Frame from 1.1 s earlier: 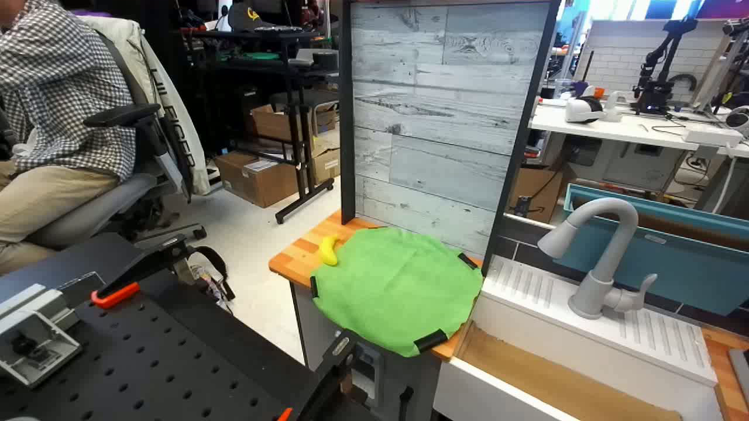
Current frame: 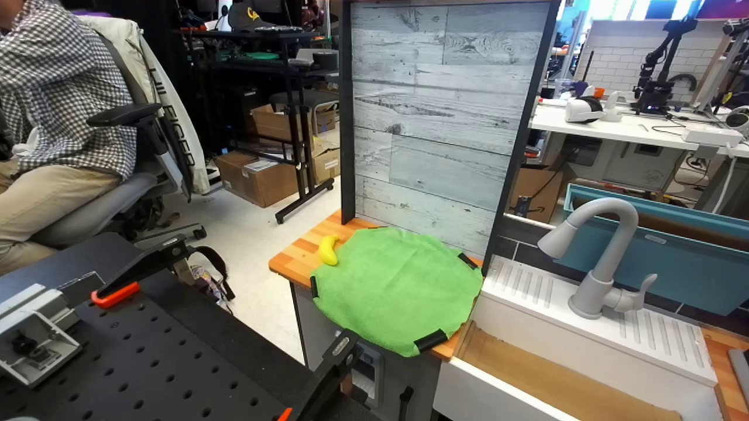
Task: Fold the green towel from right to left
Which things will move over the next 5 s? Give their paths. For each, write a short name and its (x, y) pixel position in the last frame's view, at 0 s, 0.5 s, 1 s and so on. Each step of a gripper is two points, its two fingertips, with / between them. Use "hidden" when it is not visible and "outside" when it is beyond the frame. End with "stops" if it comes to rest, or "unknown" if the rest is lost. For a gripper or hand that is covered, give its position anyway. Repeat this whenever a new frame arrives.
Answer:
gripper: (84, 3)/outside (174, 40)/(144, 11) (295, 119)/(267, 84) (373, 191)/(345, 155) (433, 258)/(401, 216) (450, 325)/(419, 278) (446, 365)/(419, 317) (431, 359)/(415, 330) (428, 349)/(425, 343) (428, 346)/(426, 343) (425, 295)/(422, 292)

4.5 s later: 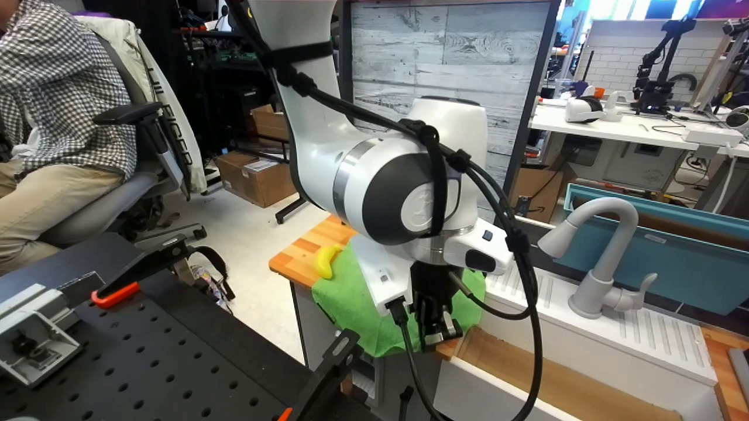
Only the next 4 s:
green towel: (396, 292) (392, 280) (389, 267) (389, 255) (390, 255) (387, 261) stops
gripper: (428, 347)/(426, 344) (426, 299)/(424, 296) (397, 245)/(395, 242) (379, 223)/(377, 221) (382, 225)/(381, 223) (378, 247)/(376, 244) (381, 252)/(374, 240) (385, 255)/(370, 228) (378, 253)/(363, 224)

